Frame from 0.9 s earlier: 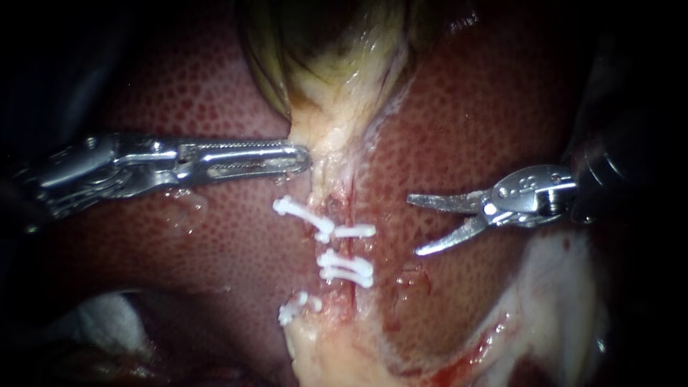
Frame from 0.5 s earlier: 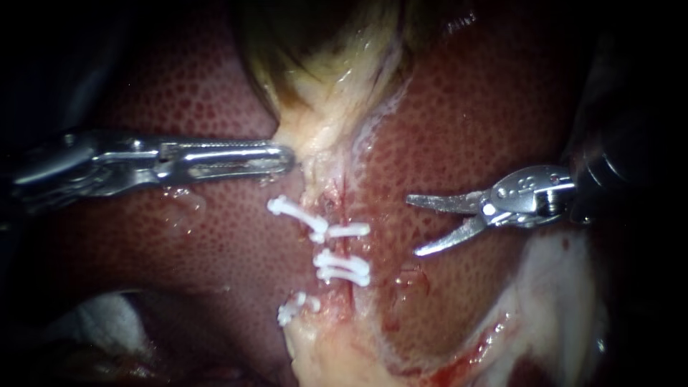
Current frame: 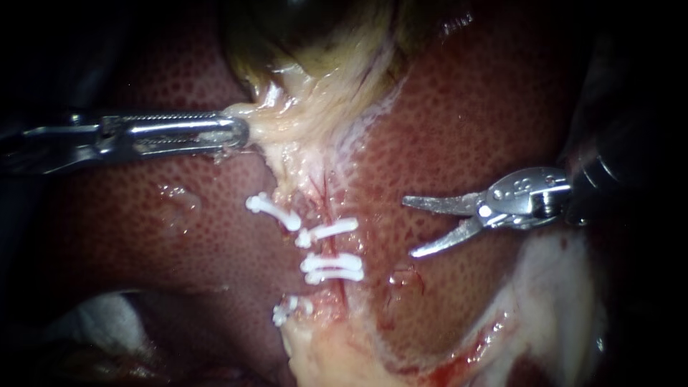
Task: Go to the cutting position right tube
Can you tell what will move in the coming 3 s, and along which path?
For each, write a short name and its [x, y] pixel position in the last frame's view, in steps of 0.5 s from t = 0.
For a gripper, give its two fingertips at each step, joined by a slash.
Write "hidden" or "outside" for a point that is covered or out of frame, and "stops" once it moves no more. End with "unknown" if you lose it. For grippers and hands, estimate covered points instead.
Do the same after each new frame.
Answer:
right gripper: [402, 201]/[411, 255] [369, 214]/[370, 266] [340, 230]/[334, 273] [323, 244]/[312, 283] [310, 248]/[299, 286] [295, 248]/[287, 285] [279, 248]/[275, 284]

